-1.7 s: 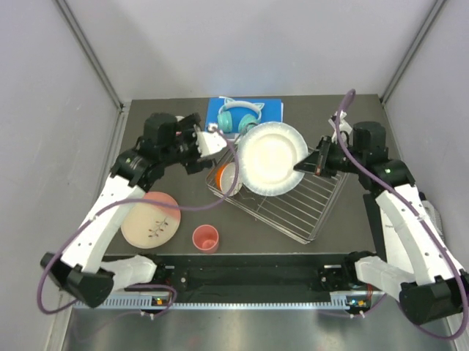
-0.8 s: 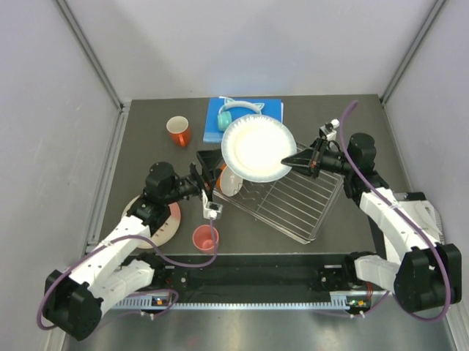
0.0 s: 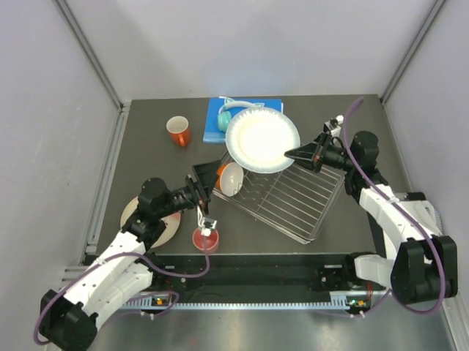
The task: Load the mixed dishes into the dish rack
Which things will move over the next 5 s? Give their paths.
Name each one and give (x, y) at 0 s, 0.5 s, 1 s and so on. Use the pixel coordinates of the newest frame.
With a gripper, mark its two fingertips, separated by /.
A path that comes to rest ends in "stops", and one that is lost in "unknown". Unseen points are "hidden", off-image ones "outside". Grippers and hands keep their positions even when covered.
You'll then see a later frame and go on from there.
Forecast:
white plate: (262, 140) (257, 143) (249, 148) (249, 147) (253, 141) (259, 128) (263, 106) (256, 138) (256, 153) (255, 163) (254, 169)
robot's left gripper: (221, 163)/(219, 175) (235, 159)/(231, 172) (242, 156)/(238, 168) (241, 161)/(239, 163) (240, 159)/(238, 162) (249, 147)/(247, 151) (252, 121)/(251, 126) (247, 151)/(245, 155) (246, 162)/(244, 166) (244, 168)/(243, 172) (242, 177)/(240, 181)
robot's right gripper: (286, 153)/(286, 153) (280, 156)/(280, 156) (270, 162)/(270, 162) (268, 160)/(268, 160) (269, 160)/(269, 161) (279, 149)/(284, 160) (305, 160)/(322, 155) (324, 167)/(348, 170) (326, 175)/(350, 185) (321, 155)/(344, 162) (299, 140)/(316, 126)

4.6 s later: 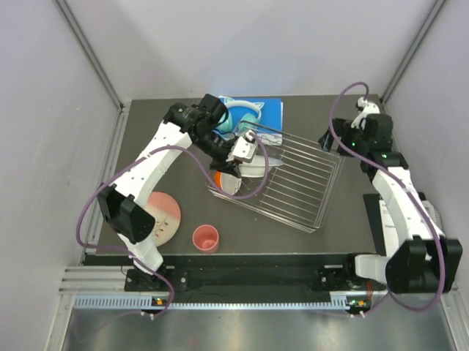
white plate: (255, 165) (254, 170) (254, 173) (254, 178) (254, 184) (260, 184) (266, 168) (259, 173) (260, 167) stops
robot's left gripper: (243, 172)/(241, 176) (243, 177)/(241, 181) (245, 179)/(244, 183) (249, 184)/(248, 188) (247, 191)/(244, 195) (252, 160)/(244, 184) (223, 141)/(223, 168) (215, 153)/(218, 177) stops
robot's right gripper: (321, 141)/(344, 144) (292, 150)/(304, 135) (274, 189)/(276, 165) (267, 188)/(269, 172) (257, 194)/(257, 192) (258, 192)/(258, 190) (268, 166)/(268, 164) (260, 165)/(260, 166) (262, 162)/(262, 163) (266, 156)/(266, 156) (267, 158)/(266, 159)

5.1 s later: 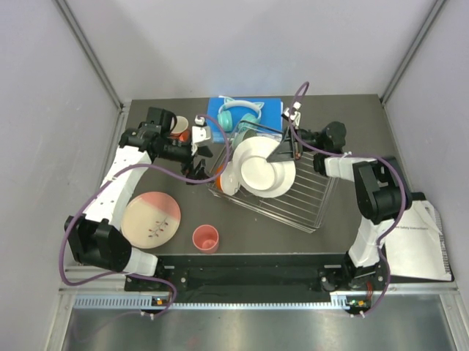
white plate: (264, 167) (264, 173) (259, 177) stops
robot's left gripper: (213, 156)/(215, 180) (212, 154)/(215, 177) (212, 153)/(214, 176) (212, 151)/(214, 174) (211, 148)/(214, 172) (210, 148)/(212, 173) (209, 148)/(212, 173) (207, 148)/(210, 173) (158, 162)/(170, 175) (145, 190)/(157, 197) (120, 197)/(136, 202)
robot's right gripper: (267, 159)/(266, 159) (266, 166)/(265, 166) (263, 168)/(262, 168) (265, 172)/(261, 176) (277, 163)/(273, 167) (279, 160)/(275, 163) (279, 160)/(279, 163) (283, 161)/(296, 161) (311, 133)/(335, 131) (309, 145)/(333, 139) (219, 173)/(238, 158)

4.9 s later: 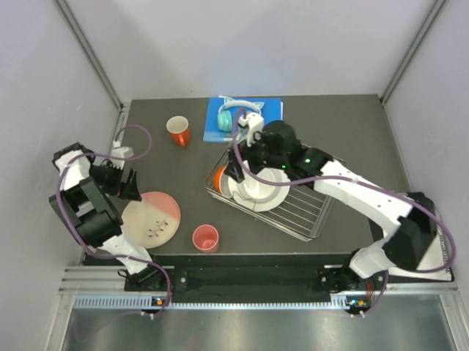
pink and cream plate: (151, 219) (151, 219) (154, 218) (157, 217) (164, 214) (164, 213) (154, 208) (174, 227) (177, 230) stops
robot's left gripper: (125, 194)/(141, 199) (116, 221)/(132, 223) (123, 233)/(138, 235) (130, 228)/(145, 229) (138, 222)/(152, 222) (138, 221)/(152, 220) (135, 200)/(150, 203) (160, 204)/(160, 205) (146, 198)/(154, 200) (146, 208)/(155, 211) (146, 208)/(156, 211)
robot's right gripper: (225, 171)/(244, 156) (179, 194)/(195, 177) (175, 208)/(190, 192) (176, 217)/(191, 202) (179, 212)/(191, 202) (181, 209)/(189, 202) (179, 214)/(183, 211) (166, 211)/(170, 207) (173, 210)/(186, 195) (187, 208)/(191, 203) (189, 204)/(189, 204)

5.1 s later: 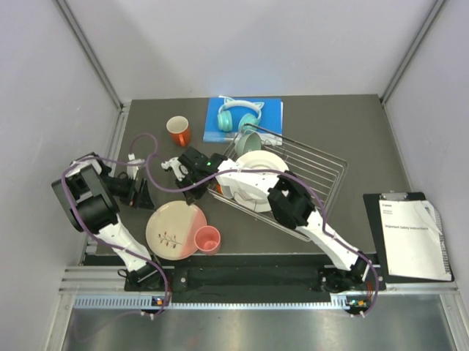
pink and cream plate: (177, 230) (174, 220) (173, 217) (180, 215) (173, 209) (160, 167) (197, 138) (239, 119) (243, 111) (245, 113) (250, 117)
green bowl: (248, 145) (248, 145) (248, 145) (248, 145) (248, 145) (248, 145) hidden hidden (247, 146) (246, 149) (244, 154)
robot's left gripper: (146, 205)/(157, 209) (155, 197)/(162, 201) (162, 196)/(167, 201) (170, 199)/(171, 199) (161, 199)/(161, 199) (147, 155)/(149, 156) (169, 112)/(171, 114) (222, 102)/(223, 104) (227, 98)/(228, 101) (230, 97)/(231, 100) (236, 97)/(237, 100)
robot's right gripper: (189, 204)/(189, 204) (184, 193)/(184, 193) (181, 187)/(181, 187) (183, 180)/(183, 180) (171, 179)/(185, 160) (200, 119)/(224, 103) (309, 116)/(335, 122) (304, 134)/(327, 139) (285, 137)/(308, 140) (267, 133)/(289, 134) (275, 133)/(297, 138)

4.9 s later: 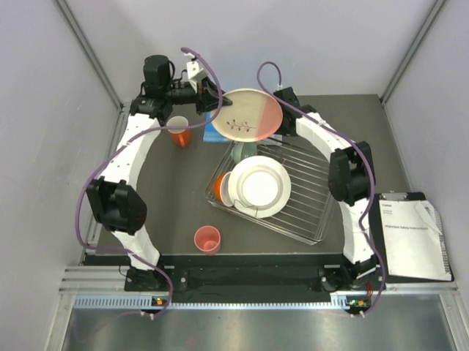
pink and cream plate: (246, 115) (269, 124) (273, 132) (275, 141) (275, 150) stops
orange mug: (179, 131) (179, 131) (179, 131) (179, 131) (179, 131) (179, 131) (179, 131) (179, 131) (179, 133) (178, 138) (179, 143)
robot's left gripper: (232, 98)/(232, 101) (258, 107)/(258, 109) (266, 114)/(266, 117) (265, 127)/(264, 129) (265, 133)/(264, 135) (259, 129)/(259, 149) (255, 109)/(257, 131) (175, 72)/(196, 82) (169, 131)/(190, 133) (175, 130)/(190, 131) (184, 133)/(185, 133)
robot's right gripper: (264, 132)/(286, 134) (336, 108)/(355, 123) (326, 116)/(345, 129) (313, 108)/(333, 111) (297, 122)/(315, 124) (288, 131)/(304, 134) (289, 134)/(306, 137) (310, 120)/(335, 123) (315, 124)/(342, 128) (318, 125)/(345, 129) (317, 127)/(344, 131)

